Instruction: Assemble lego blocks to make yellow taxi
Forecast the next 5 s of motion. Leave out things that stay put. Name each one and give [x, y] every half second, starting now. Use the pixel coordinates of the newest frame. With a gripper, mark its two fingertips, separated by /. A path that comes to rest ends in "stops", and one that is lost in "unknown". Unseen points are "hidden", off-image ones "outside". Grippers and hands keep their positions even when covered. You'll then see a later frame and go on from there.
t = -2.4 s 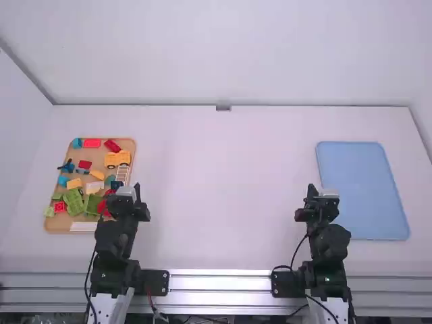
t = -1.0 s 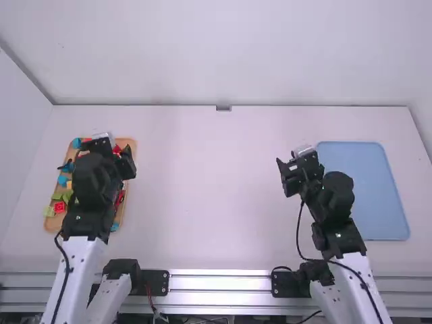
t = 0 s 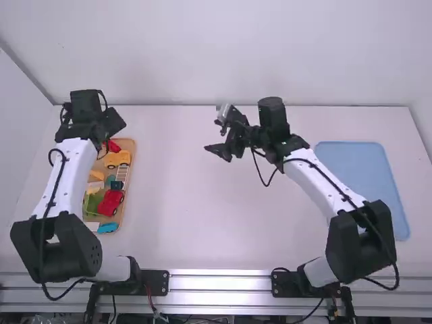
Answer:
robot's left gripper: [89, 138]/[113, 121] [52, 161]/[72, 136] [80, 149]/[104, 131] [111, 155]/[132, 141] [123, 158]/[130, 137] [126, 164]/[125, 145] [123, 165]/[122, 148] [125, 162]/[124, 143] [124, 164]/[122, 143] [123, 160]/[119, 140] [130, 160]/[125, 139]
robot's right gripper: [205, 148]/[214, 123] [186, 156]/[191, 127] [185, 153]/[192, 124] [192, 150]/[200, 123] [207, 141]/[218, 116] stops

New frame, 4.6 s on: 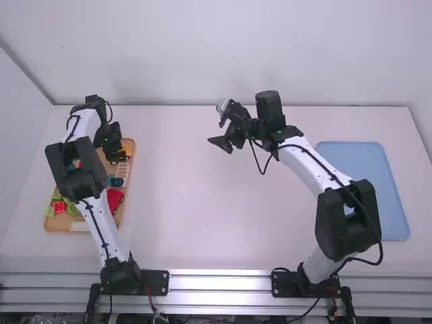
yellow lego car base with wheels: [119, 155] [117, 155] [118, 154] [118, 154] [118, 154] [115, 158] [114, 157] [114, 158] [105, 151] [121, 140] [167, 148]
robot's left gripper: [124, 160]/[120, 139] [130, 160]/[124, 140] [124, 163]/[117, 144] [125, 163]/[120, 142] [126, 159]/[123, 143] [127, 163]/[123, 150] [123, 165]/[120, 148] [121, 163]/[119, 150] [109, 158]/[111, 145] [117, 147]/[130, 138] [162, 150]/[177, 149]
robot's right gripper: [209, 139]/[220, 115] [207, 141]/[217, 117] [207, 141]/[218, 117] [207, 141]/[218, 116] [207, 142]/[218, 117] [207, 143]/[218, 118] [208, 144]/[218, 120] [208, 144]/[218, 120] [211, 143]/[222, 119] [211, 143]/[222, 119] [221, 136]/[234, 114]

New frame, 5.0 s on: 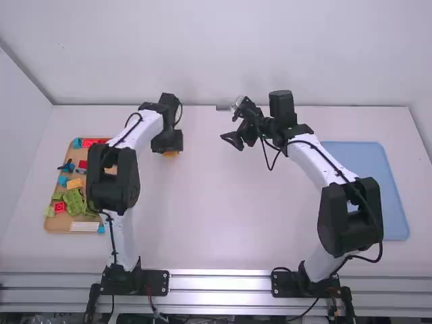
yellow lego car base with wheels: [167, 148] [194, 171] [215, 189] [213, 193] stops
robot's left gripper: [162, 150]/[177, 149] [195, 174]/[201, 186] [209, 183]/[209, 198] [206, 183]/[206, 208] [174, 149]/[190, 169] [106, 155]/[136, 151] [55, 187]/[77, 162] [52, 183]/[72, 158] [69, 181]/[78, 169] [74, 187]/[76, 175] [75, 188]/[77, 176]
robot's right gripper: [221, 136]/[234, 114] [243, 142]/[256, 123] [243, 158]/[252, 132] [237, 160]/[244, 132] [212, 159]/[215, 127] [186, 166]/[187, 135] [188, 163]/[190, 132] [190, 161]/[192, 131] stops

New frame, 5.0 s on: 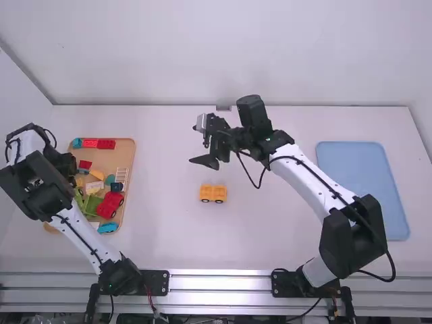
yellow lego brick: [76, 184] [76, 184] [75, 183] [75, 182] [75, 182] [76, 180] [117, 166] [162, 151] [201, 139] stops
robot's left gripper: [75, 187]/[76, 175] [77, 187]/[77, 177] [76, 186]/[76, 174] [79, 188]/[79, 178] [79, 188]/[80, 178] [79, 183]/[81, 177] [65, 152]/[70, 146] [165, 132]/[171, 133] [204, 140]/[206, 146] [206, 143]/[207, 149] [206, 145]/[207, 152]
robot's right gripper: [191, 160]/[194, 129] [191, 159]/[194, 129] [191, 159]/[194, 129] [191, 159]/[194, 129] [191, 160]/[194, 129] [191, 160]/[194, 129] [195, 153]/[200, 123] [200, 144]/[203, 120] [208, 148]/[204, 130] [203, 150]/[198, 136] [200, 146]/[198, 137]

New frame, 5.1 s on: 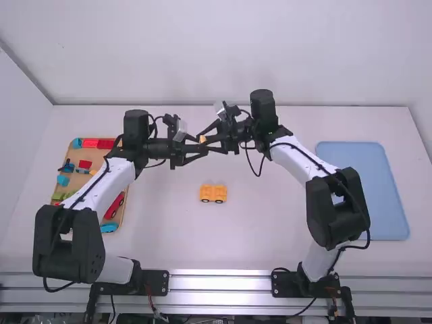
yellow lego brick: [203, 141] [216, 138] [230, 136] [242, 165] [248, 187] [246, 188] [244, 188] [244, 191] [244, 193] stops
robot's left gripper: [206, 145]/[207, 152] [206, 139]/[208, 154] [202, 135]/[209, 156] [191, 129]/[206, 147] [189, 128]/[205, 146] [187, 129]/[204, 146] [187, 130]/[203, 147] [187, 129]/[203, 147] [187, 129]/[203, 147] [183, 127]/[201, 144] [190, 143]/[201, 166]
robot's right gripper: [199, 146]/[197, 138] [199, 144]/[197, 137] [214, 130]/[218, 125] [240, 164]/[248, 162] [243, 186]/[250, 187] [245, 185]/[250, 191] [247, 185]/[250, 191] [245, 181]/[252, 202] [248, 171]/[261, 192] [267, 136]/[295, 129] [260, 164]/[259, 141]

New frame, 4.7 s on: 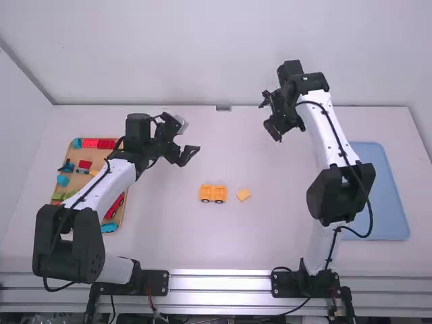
yellow lego brick: [244, 195] [244, 195] [244, 195] [244, 195] [244, 195] [243, 194] [241, 194] [236, 189] [229, 189] [227, 186] [224, 183]
robot's left gripper: [181, 131]/[199, 148] [195, 151]/[201, 177] [203, 158]/[204, 186] [204, 159]/[205, 186] [205, 160]/[206, 187] [205, 161]/[206, 188] [206, 161]/[207, 188] [209, 176]/[208, 202] [213, 182]/[212, 203] [217, 186]/[216, 205] [217, 186]/[216, 202]
robot's right gripper: [273, 136]/[296, 119] [260, 170]/[250, 145] [250, 190]/[241, 165] [246, 204]/[242, 179] [244, 205]/[241, 184] [243, 200]/[242, 188] [243, 198]/[242, 191] [242, 195]/[241, 188] [231, 193]/[229, 186] [230, 189]/[229, 183] [226, 182]/[225, 175]

